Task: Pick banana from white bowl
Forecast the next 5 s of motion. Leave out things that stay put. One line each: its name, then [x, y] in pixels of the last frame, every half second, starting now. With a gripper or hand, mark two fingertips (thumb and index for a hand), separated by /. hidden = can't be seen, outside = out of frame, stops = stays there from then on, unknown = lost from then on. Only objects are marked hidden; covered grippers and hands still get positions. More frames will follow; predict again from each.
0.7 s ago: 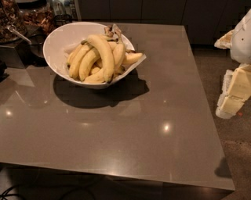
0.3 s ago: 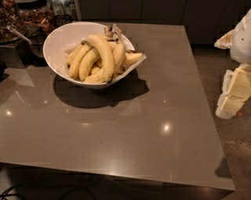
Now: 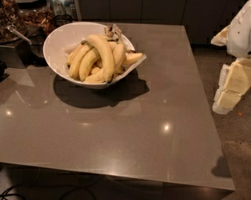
robot gripper: [220, 111]/[212, 42] [201, 103]/[191, 41] [187, 101]/[180, 37] [169, 103]/[167, 36] [140, 108]/[137, 39] [132, 103]/[132, 35] [110, 92]/[116, 28] [104, 85]/[115, 27] [97, 79]/[115, 26] [91, 64]/[117, 25] [89, 57]/[117, 28]

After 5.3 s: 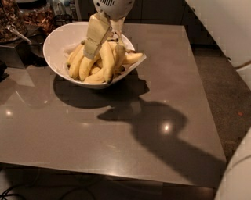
long curved yellow banana: [104, 54] [104, 54] [104, 54] [104, 54] [104, 54] [105, 55] [107, 58] [109, 60] [109, 57] [107, 54] [110, 55]
yellow banana with long stem: [119, 53] [119, 53] [119, 53] [119, 53] [119, 53] [119, 54] [121, 55] [123, 57] [123, 58] [125, 61] [126, 62]
robot gripper: [89, 56]/[116, 32] [88, 55]/[112, 35] [87, 54]/[111, 36] [88, 54]/[111, 36] [87, 55]/[111, 37] [89, 57]/[112, 40] [95, 59]/[113, 45] [102, 60]/[115, 51] [103, 57]/[115, 48] [102, 54]/[113, 45] [105, 56]/[116, 45]
human hand: outside outside outside outside outside [127, 21]/[129, 24] [101, 19]/[104, 22] [75, 17]/[78, 20] outside outside outside

